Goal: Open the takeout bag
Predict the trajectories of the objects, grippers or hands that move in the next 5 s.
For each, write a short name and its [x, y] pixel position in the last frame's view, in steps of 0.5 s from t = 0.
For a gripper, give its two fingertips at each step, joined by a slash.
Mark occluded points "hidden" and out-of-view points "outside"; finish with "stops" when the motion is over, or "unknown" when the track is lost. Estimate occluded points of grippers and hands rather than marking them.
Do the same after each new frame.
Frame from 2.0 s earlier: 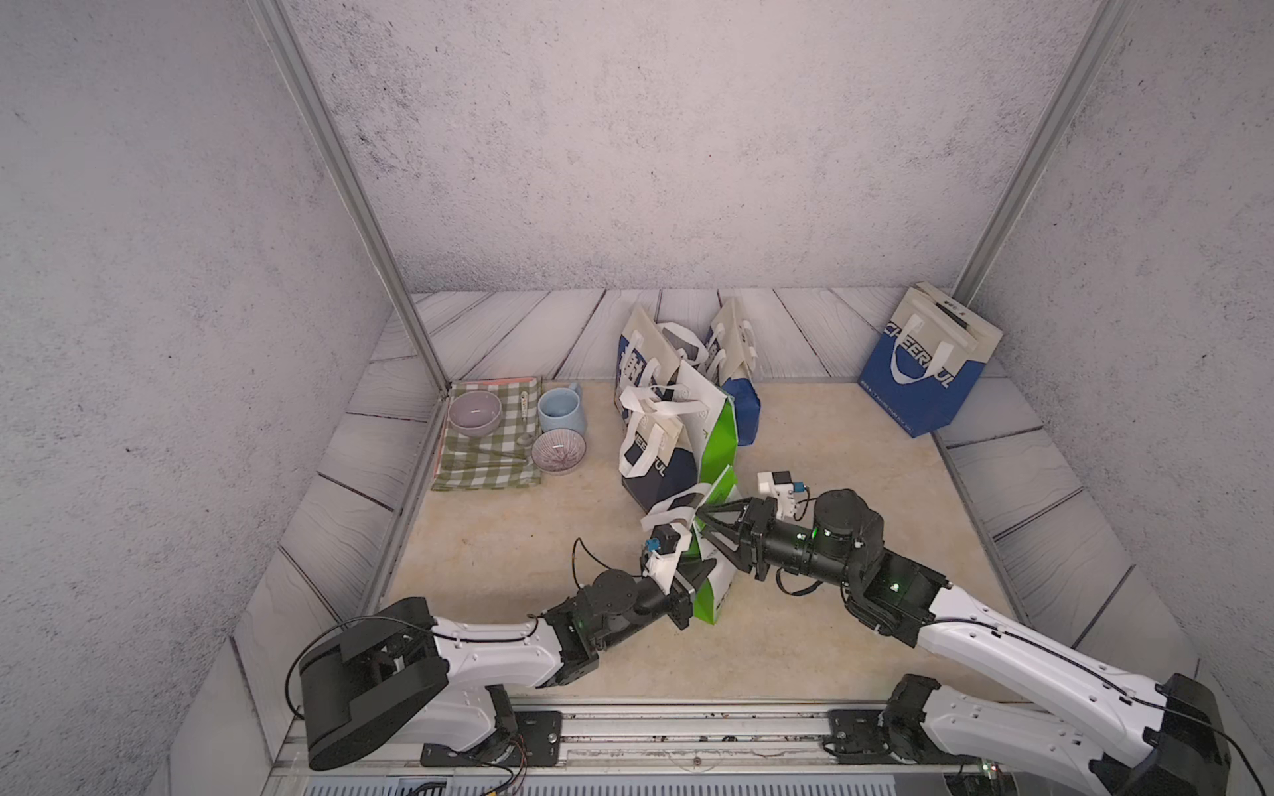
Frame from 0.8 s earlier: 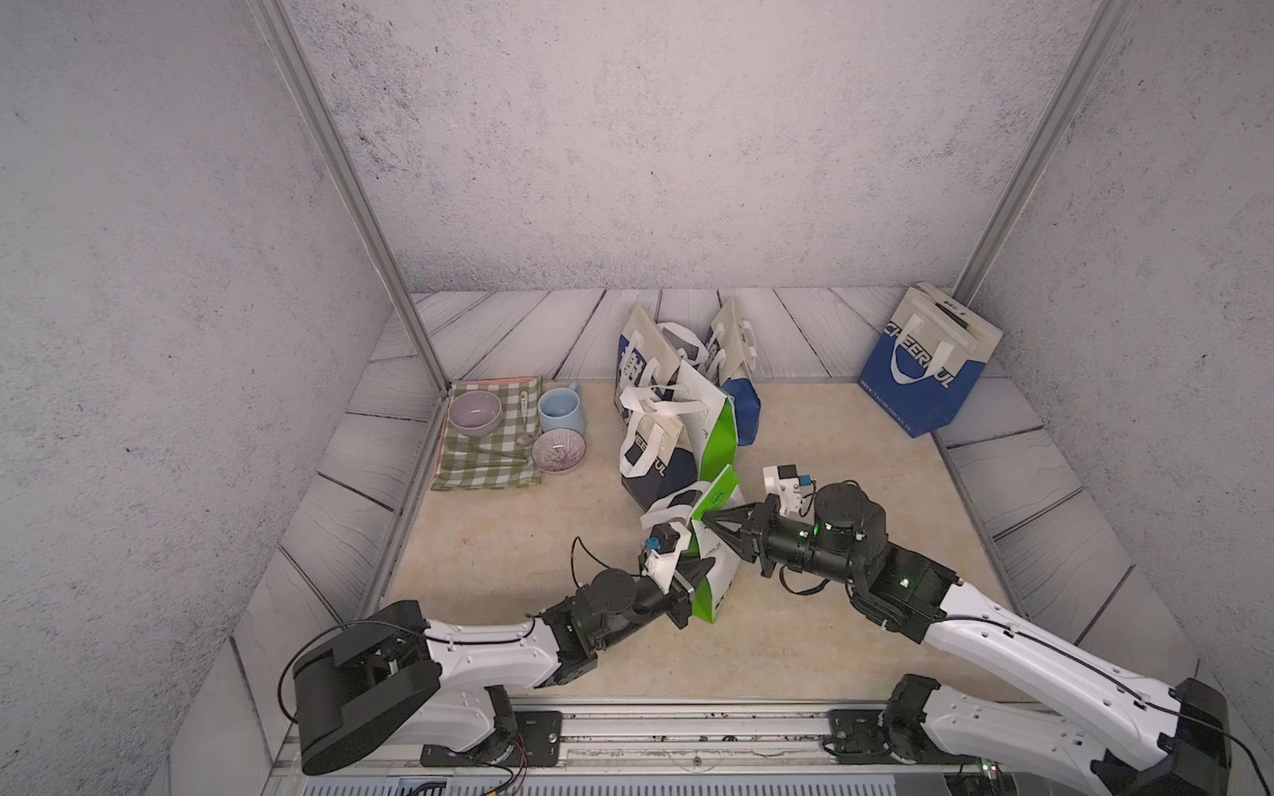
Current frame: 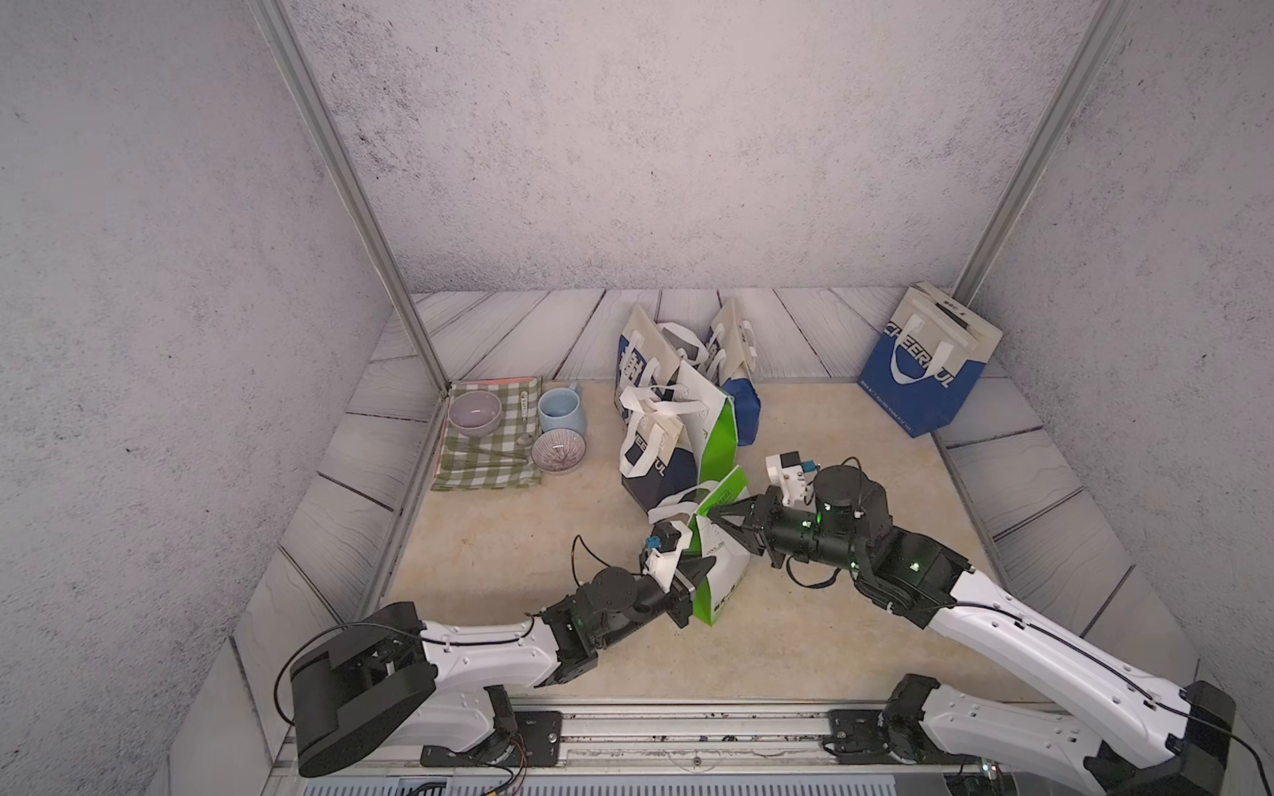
robot's right gripper: [711, 510]/[711, 511] [713, 499]/[713, 499] [710, 488]/[717, 506] [724, 494]/[732, 513] [728, 499]/[729, 502] [731, 497]/[731, 497] [734, 470]/[734, 471] [738, 482]/[744, 497] [730, 495]/[737, 511] [722, 490]/[728, 505] [718, 488]/[720, 497]

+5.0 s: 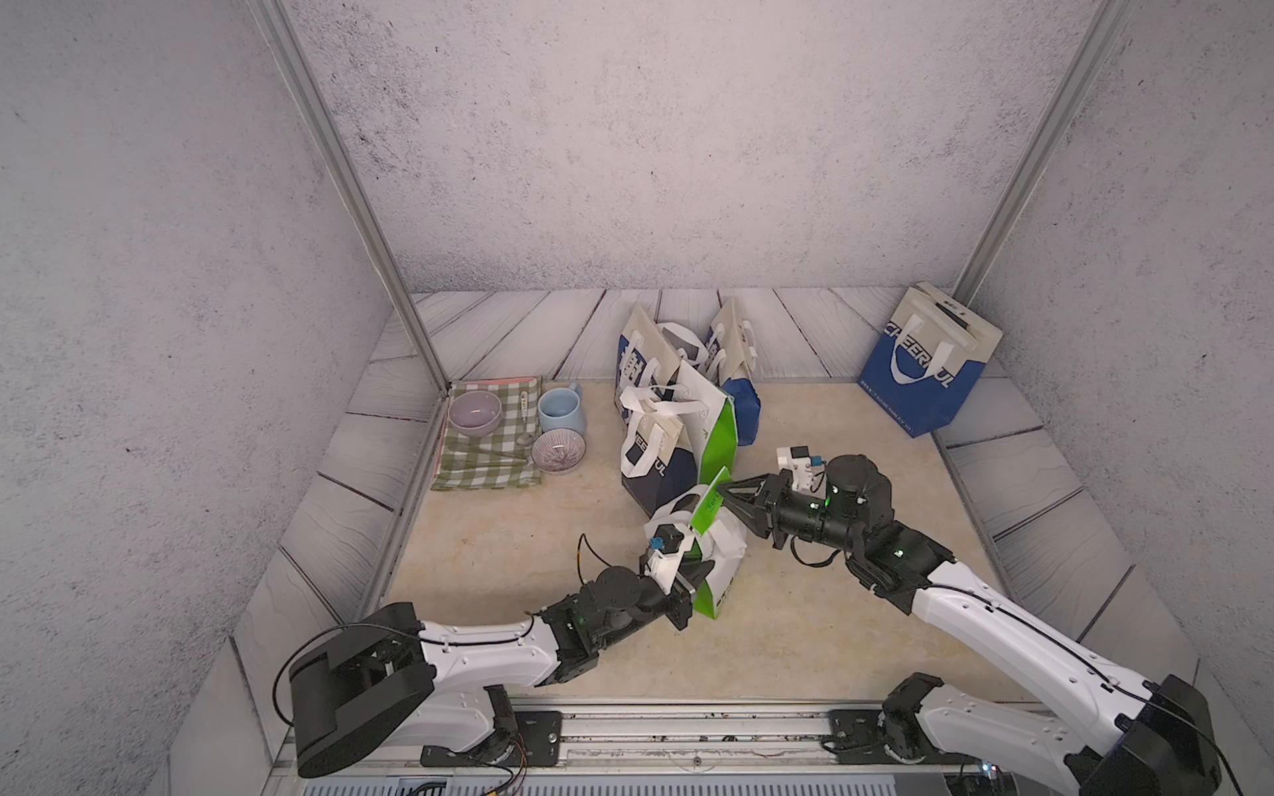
robot's right gripper: [718, 488]/[720, 497] [717, 494]/[717, 494] [717, 491]/[717, 491] [716, 467]/[716, 467] [731, 457]/[733, 469] [727, 493]/[733, 508] [720, 499]/[726, 516] [718, 496]/[719, 499] [717, 492]/[717, 493] [714, 462]/[716, 467] [743, 470]/[765, 448]

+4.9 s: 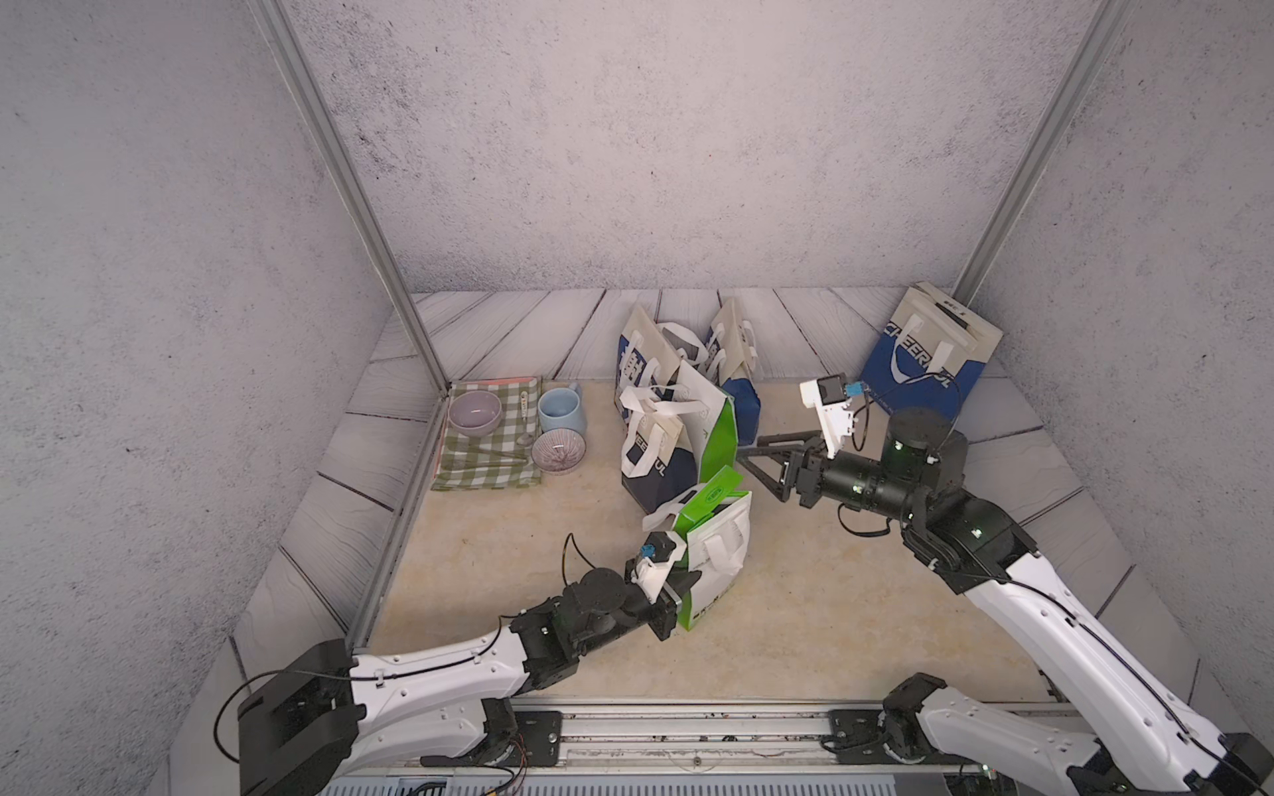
green and white takeout bag: [705, 545] [698, 559] [695, 565] [695, 569] [719, 556] [773, 511] [808, 462] [811, 410] [819, 366] [822, 349] [823, 349]
robot's left gripper: [699, 571]/[700, 572] [672, 585]/[673, 586] [670, 585]/[671, 586] [669, 585]/[670, 586] [636, 547]/[658, 567] [609, 543]/[632, 564] [597, 556]/[619, 576] [577, 566]/[599, 587] stops
robot's right gripper: [738, 454]/[756, 444] [738, 519]/[755, 478] [724, 552]/[733, 513] [714, 543]/[714, 539] [744, 532]/[744, 531] [801, 486]/[802, 485] [832, 448]/[833, 448] [832, 363]/[833, 363] [843, 326]/[844, 326] [843, 320]/[844, 320] [822, 348]/[851, 351]

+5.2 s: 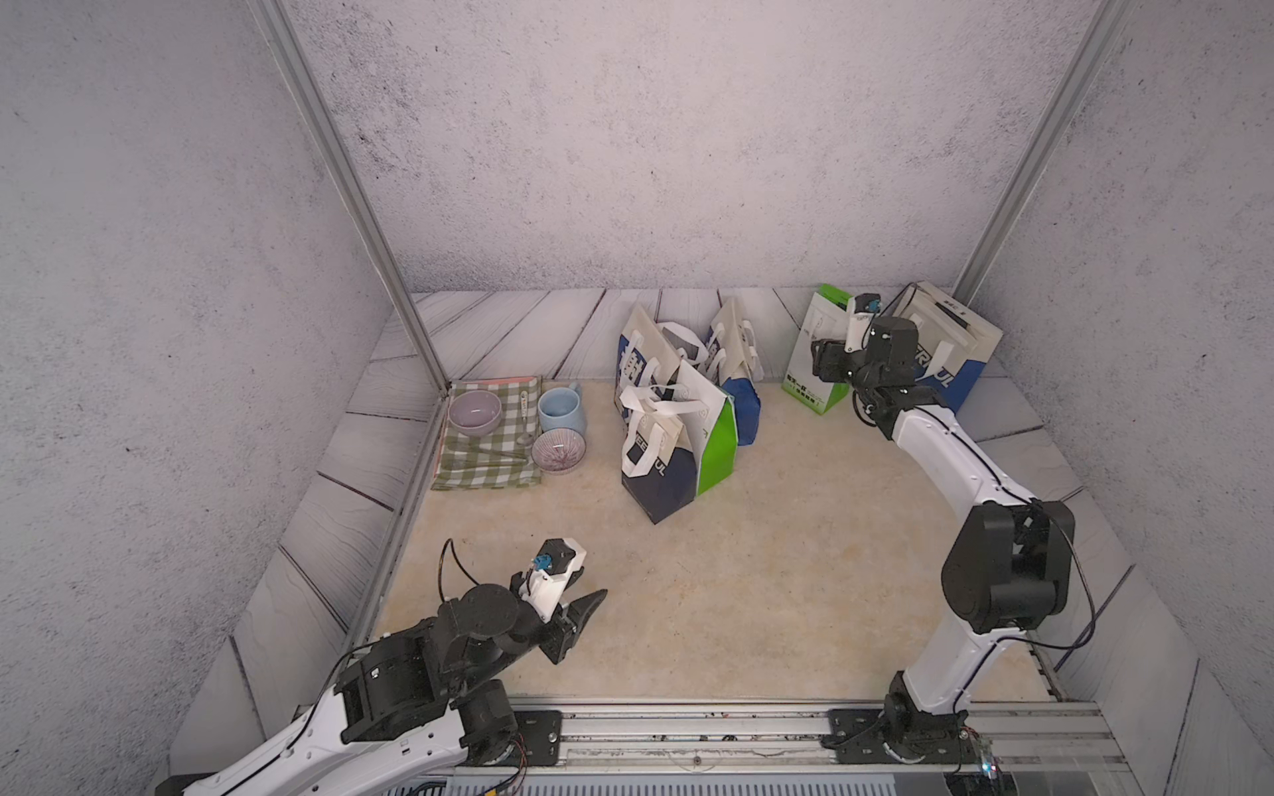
blue and beige takeout bag: [733, 374] [733, 374] [734, 374] [741, 398] [753, 458] [756, 514] [736, 525] [720, 529] [694, 538] [680, 541] [683, 542]
robot's left gripper: [584, 572]/[605, 593] [584, 572]/[605, 593] [585, 573]/[606, 593] [586, 573]/[606, 593] [589, 576]/[608, 596] [590, 576]/[609, 597] [599, 575]/[619, 596] [618, 576]/[636, 596] [614, 573]/[633, 592] [618, 574]/[637, 592] [656, 568]/[676, 584]
robot's right gripper: [809, 345]/[840, 346] [746, 377]/[774, 366] [736, 374]/[753, 366] [759, 379]/[759, 379] [802, 449]/[802, 449] [795, 504]/[795, 504] [775, 533]/[791, 526] [754, 563]/[765, 555] [671, 574]/[681, 559] [694, 551]/[707, 523] [719, 533]/[736, 509]

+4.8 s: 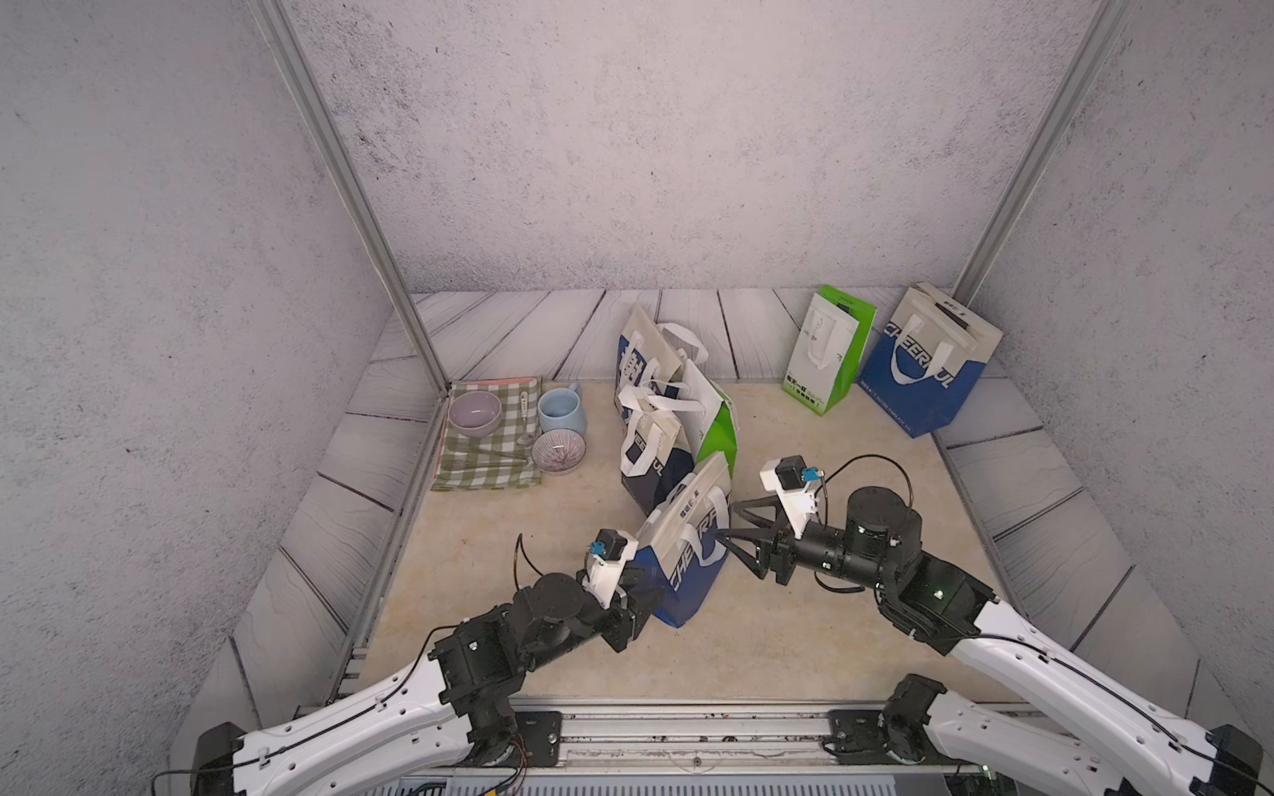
robot's left gripper: [644, 573]/[664, 590] [675, 568]/[676, 568] [663, 573]/[664, 574] stops
robot's right gripper: [715, 534]/[732, 509] [719, 531]/[737, 510] [700, 514]/[709, 507] [671, 536]/[677, 537] [654, 558]/[662, 562] [646, 552]/[650, 557] [648, 551]/[648, 552] [648, 550]/[648, 550] [654, 543]/[654, 543] stops

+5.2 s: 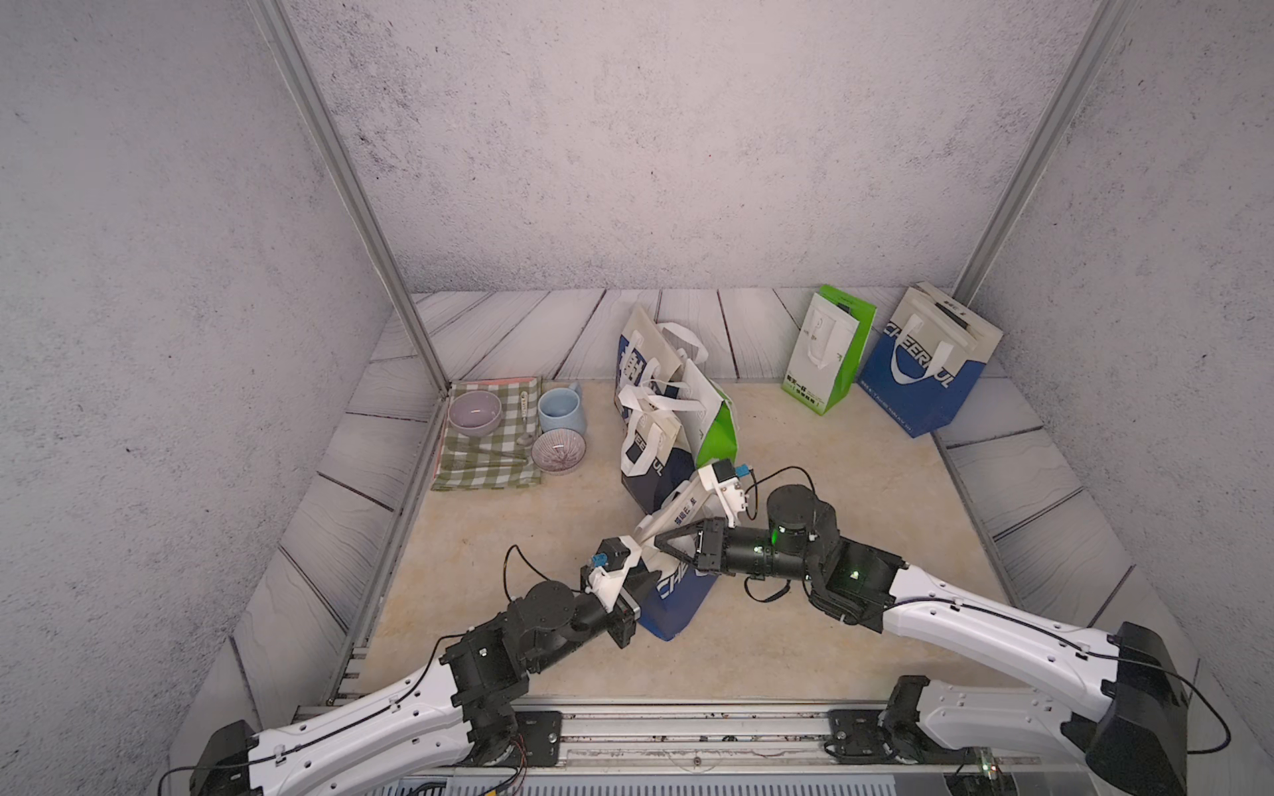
robot's right gripper: [656, 539]/[657, 539] [653, 533]/[659, 535] [658, 522]/[667, 528] [694, 511]/[703, 519] [675, 516]/[685, 525] [670, 509]/[675, 517] [669, 510]/[669, 511] stops

